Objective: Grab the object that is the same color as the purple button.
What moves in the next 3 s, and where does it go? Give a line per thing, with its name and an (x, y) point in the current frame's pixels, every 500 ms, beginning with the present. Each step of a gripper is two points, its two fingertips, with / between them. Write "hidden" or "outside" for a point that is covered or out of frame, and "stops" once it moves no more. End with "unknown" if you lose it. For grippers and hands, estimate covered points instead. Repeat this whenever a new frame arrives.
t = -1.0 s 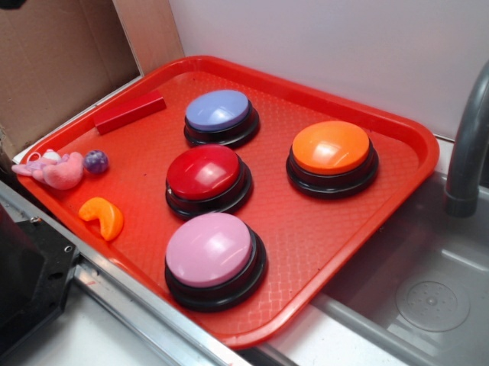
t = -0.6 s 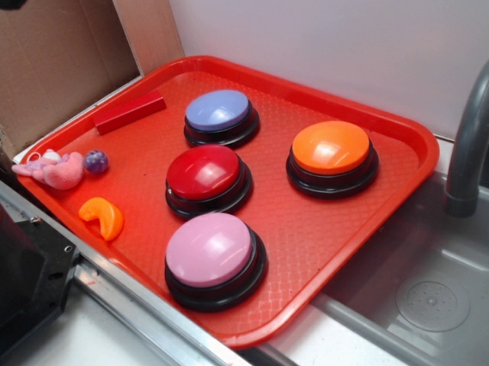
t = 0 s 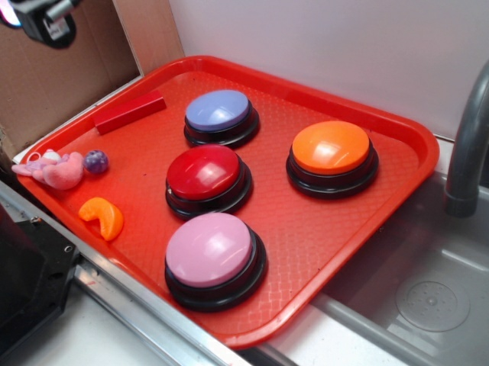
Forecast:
small purple ball: (96, 162) (96, 162) (96, 162) (96, 162) (94, 157) (93, 151) (92, 147)
robot's right gripper: (26, 20)/(65, 35) (73, 59)/(105, 77) (94, 97)/(123, 117) (95, 138)/(119, 161) (90, 159)/(113, 181) (92, 164)/(106, 179) (95, 113)/(116, 126)

